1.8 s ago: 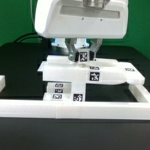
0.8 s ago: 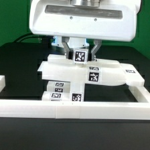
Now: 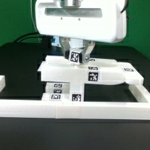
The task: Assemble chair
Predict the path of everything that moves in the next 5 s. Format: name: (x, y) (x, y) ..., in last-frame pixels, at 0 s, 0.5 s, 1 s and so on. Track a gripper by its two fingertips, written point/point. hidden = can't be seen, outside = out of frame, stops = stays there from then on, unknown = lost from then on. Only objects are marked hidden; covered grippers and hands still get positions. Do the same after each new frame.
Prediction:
white cube nut with tags: (76, 56) (75, 57) (76, 57) (77, 57) (77, 57) (79, 57) (78, 58) (75, 58) (74, 58) (75, 58) (77, 59)
gripper: (71, 59)/(81, 61) (70, 60)/(78, 62) (65, 59)/(88, 62) (63, 59)/(94, 61) (65, 60)/(96, 60) (69, 61)/(87, 60) (71, 61)/(83, 61) (69, 61)/(82, 61) (70, 60)/(80, 61) (72, 60)/(77, 62) (66, 59)/(86, 62)

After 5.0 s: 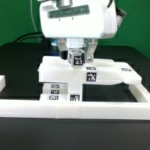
white cube nut with tags: (77, 59) (76, 59) (75, 58) (75, 58) (74, 58) (73, 59) (75, 59) stops
gripper: (66, 59)/(86, 62) (60, 60)/(90, 61) (59, 61)/(89, 60) (68, 61)/(81, 61) (69, 61)/(81, 61) (70, 60)/(77, 62) (69, 59)/(82, 62) (60, 59)/(90, 60) (60, 61)/(90, 61) (68, 61)/(81, 61) (70, 61)/(82, 62)

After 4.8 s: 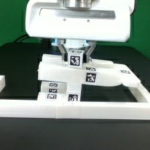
white cube nut with tags: (76, 59) (73, 59) stops
gripper: (69, 61)/(82, 62) (69, 61)/(80, 63) (69, 62)/(75, 64) (61, 59)/(83, 62) (58, 61)/(89, 62) (57, 62)/(87, 61) (66, 62)/(78, 62) (67, 62)/(79, 63) (71, 62)/(76, 63) (68, 62)/(82, 64) (59, 62)/(88, 64)

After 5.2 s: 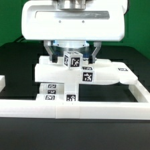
white cube nut with tags: (73, 60) (71, 60) (70, 60) (70, 60) (71, 60) (72, 60) (72, 60) (71, 60) (69, 60) (69, 60) (70, 60)
gripper: (57, 62)/(88, 63) (60, 62)/(79, 62) (65, 62)/(77, 63) (68, 62)/(77, 63) (67, 62)/(79, 64) (58, 61)/(87, 63) (54, 61)/(84, 61) (62, 61)/(75, 61) (63, 61)/(76, 62) (67, 62)/(76, 63) (64, 61)/(81, 64)

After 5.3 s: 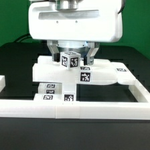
white chair assembly: (77, 77) (77, 77) (77, 76) (77, 76) (80, 77) (81, 78) stops
gripper: (59, 61)/(85, 64) (52, 62)/(83, 61) (59, 61)/(76, 60) (62, 61)/(76, 61) (65, 60)/(77, 62) (66, 57)/(83, 60) (70, 45)/(95, 46) (93, 46)/(119, 46) (100, 50)/(125, 50) (102, 55)/(126, 55) (101, 61)/(123, 61)

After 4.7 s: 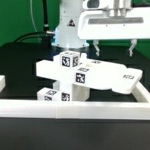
white cube nut with tags: hidden hidden hidden hidden hidden hidden (105, 55) (99, 46) (91, 41) (86, 42) (85, 45)
gripper: (103, 57)/(126, 57) (102, 61)/(124, 61) (103, 70)/(124, 70) (100, 73)/(120, 73) (102, 75)/(114, 75) (102, 66)/(110, 66) (101, 56)/(110, 56) (92, 47)/(103, 46) (83, 43)/(94, 42) (78, 44)/(89, 43) (77, 47)/(89, 47)

